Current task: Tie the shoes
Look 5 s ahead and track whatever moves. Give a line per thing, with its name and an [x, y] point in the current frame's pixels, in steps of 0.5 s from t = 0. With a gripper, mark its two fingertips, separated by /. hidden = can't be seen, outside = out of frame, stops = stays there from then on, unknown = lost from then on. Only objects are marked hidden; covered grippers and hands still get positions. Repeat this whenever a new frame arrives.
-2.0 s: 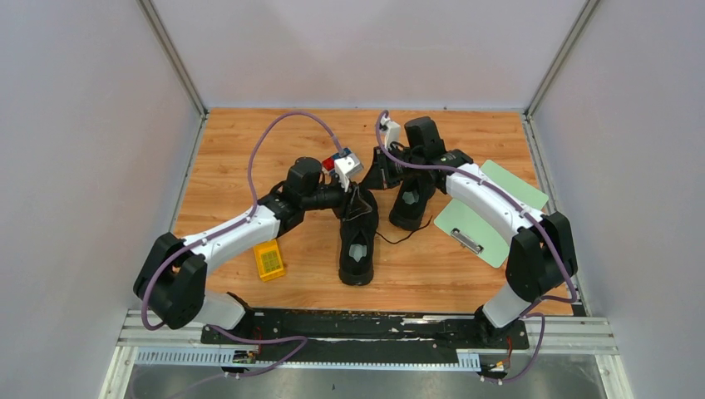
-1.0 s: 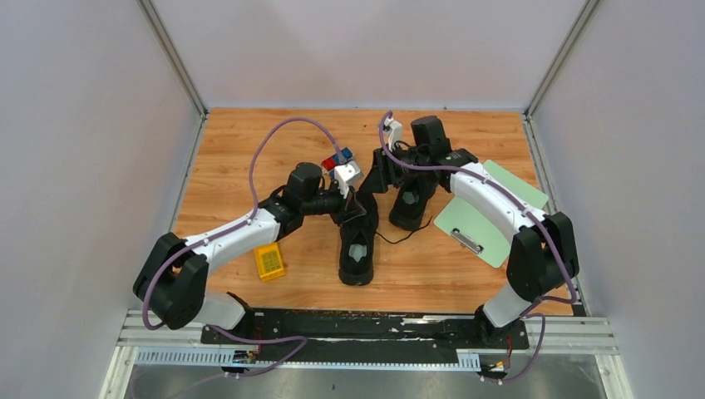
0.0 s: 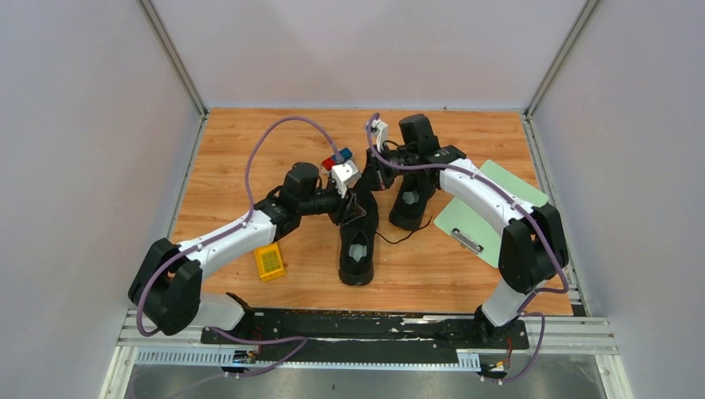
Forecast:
robot's left gripper: [362, 205]/[365, 211] [341, 187]/[348, 200] [351, 196]/[356, 208] [361, 210]/[364, 217] [360, 212]/[363, 218] [363, 219]/[365, 223] [364, 219]/[366, 222] [366, 220]/[366, 221] [353, 203]/[360, 213] [355, 200]/[363, 210] [363, 209]/[369, 217]
robot's right gripper: [355, 188]/[355, 188] [350, 187]/[350, 187] [350, 186]/[350, 185] [352, 183]/[352, 182] [353, 182]/[353, 181] [354, 180]/[355, 180] [354, 180]/[355, 180] [358, 177]/[358, 177] [364, 176]/[365, 176] stops

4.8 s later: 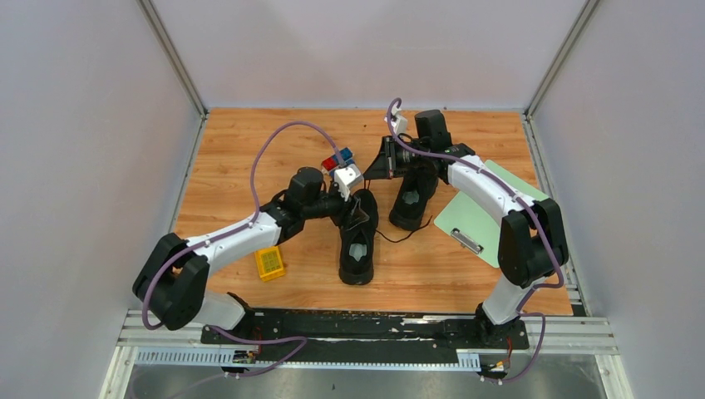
black shoelace: [378, 219] [378, 219] [378, 220] [378, 222] [376, 225] [374, 225] [370, 217] [368, 208] stops
robot's left gripper: [362, 207]/[369, 216] [368, 211]/[370, 216] [370, 216]/[370, 216] [365, 218]/[365, 218] [360, 224]/[360, 224] [358, 222]/[358, 222] [358, 228]/[358, 228] [360, 229]/[360, 229] [362, 225]/[362, 225] [363, 227]/[363, 227] [362, 231]/[362, 231]
robot's right gripper: [364, 176]/[365, 176] [364, 176]/[365, 175] [365, 176]/[365, 176] [393, 183]/[399, 177] [410, 242]/[408, 229] [401, 246]/[396, 235] [400, 215]/[400, 215] [371, 195]/[371, 194] [371, 202]/[371, 201] [375, 196]/[375, 195] [378, 197]/[379, 196]

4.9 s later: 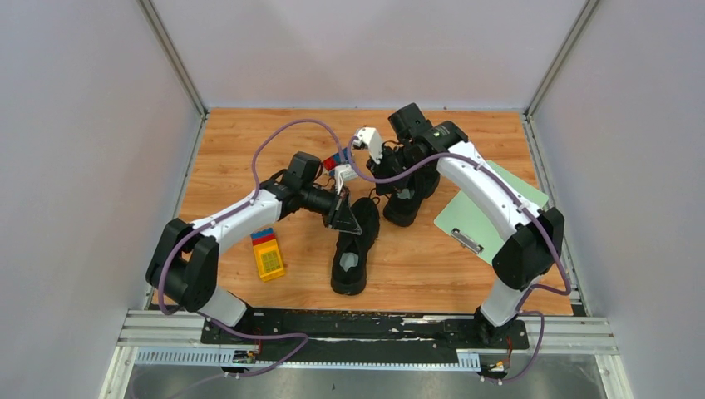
black shoelace: [366, 209] [363, 215] [362, 224] [362, 236] [362, 239] stops
robot's left gripper: [362, 232]/[362, 232] [363, 231]/[363, 231] [367, 228]/[367, 228] [360, 232]/[360, 232] [357, 236]/[357, 236] [357, 237]/[357, 237] [355, 239]/[355, 239] stops
robot's right gripper: [378, 193]/[378, 193] [376, 194]/[376, 194] [376, 205]/[376, 204] [370, 247]/[370, 246] [370, 258]/[370, 257] [374, 264]/[374, 258] [379, 231]/[377, 218] [367, 229]/[361, 216] [361, 240]/[352, 228] [358, 239]/[352, 231] [355, 238]/[352, 235]

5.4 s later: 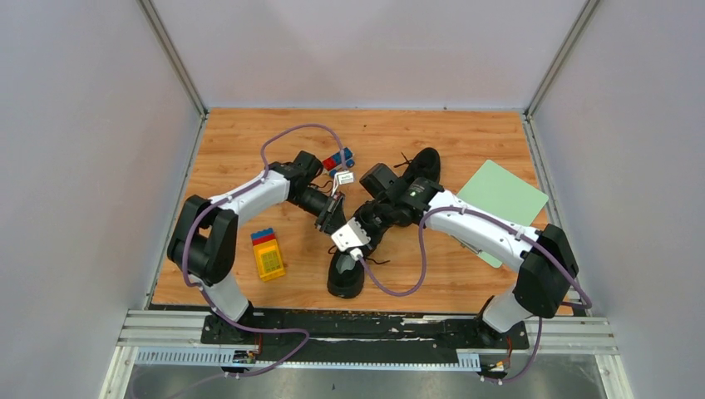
black shoelace: [358, 244] [359, 242] [360, 240] [361, 239] [362, 238] [362, 237] [361, 236] [360, 229] stops
robot's left gripper: [352, 241]/[353, 242] [342, 233]/[344, 238] [339, 227]/[342, 234] [341, 229]/[345, 235] [347, 235]/[349, 239] [351, 238]/[351, 238] [351, 238]/[351, 238] [348, 229]/[349, 233] [353, 229]/[356, 238] [356, 227]/[360, 236] [359, 235]/[359, 235]
robot's right gripper: [352, 234]/[352, 233] [354, 237]/[354, 236] [356, 233]/[356, 232] [370, 237]/[368, 223] [372, 227]/[378, 222] [361, 225]/[370, 227] [362, 226]/[363, 226] [360, 199]/[360, 199] [354, 204]/[355, 203] [357, 199]/[357, 199] [363, 203]/[369, 196]

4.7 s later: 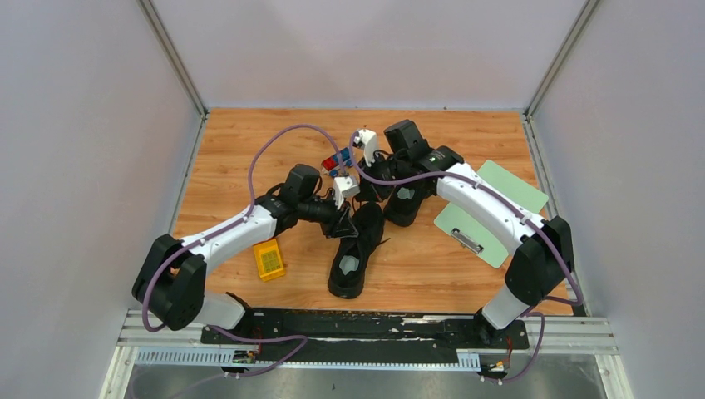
black shoelace: [362, 223] [362, 226] [362, 229] [363, 226] [366, 228] [369, 230] [370, 233] [370, 236] [365, 233] [361, 231] [356, 235]
robot's left gripper: [357, 231]/[358, 233] [360, 236]/[360, 236] [360, 235]/[360, 235] [360, 235]/[360, 235] [359, 238]/[359, 238] [356, 234]/[356, 234] [346, 222]/[346, 222] [355, 234]/[355, 234] [354, 237]/[354, 237] [342, 226]/[342, 226] [313, 223]/[313, 223]
robot's right gripper: [358, 198]/[358, 198] [369, 218]/[377, 208] [364, 239]/[368, 231] [363, 209]/[364, 208] [378, 203]/[379, 203] [398, 231]/[398, 231] [405, 250]/[406, 249] [382, 214]/[392, 210] [372, 221]/[383, 223] [386, 239]/[395, 230] [385, 250]/[386, 249]

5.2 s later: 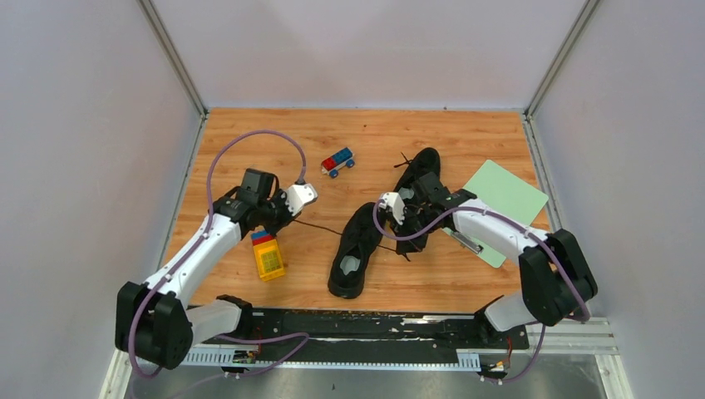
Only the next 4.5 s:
black shoelace: [352, 239] [344, 241] [354, 245] [355, 240] [355, 234] [355, 234] [358, 228] [363, 231] [370, 231] [371, 230]
robot's left gripper: [288, 223]/[288, 223] [255, 233]/[255, 233] [291, 228]/[291, 228] [309, 216]/[309, 216] [309, 206]/[309, 206] [308, 205]/[308, 205] [307, 218]/[307, 218] [329, 233]/[329, 233] [354, 223]/[354, 223] [357, 226]/[359, 230]
robot's right gripper: [397, 252]/[397, 252] [403, 250]/[404, 249] [384, 219]/[387, 211] [345, 237]/[346, 226] [327, 243]/[330, 231] [323, 239]/[325, 235] [342, 216]/[342, 216] [355, 211]/[355, 210] [363, 207]/[363, 207] [366, 202]/[367, 201]

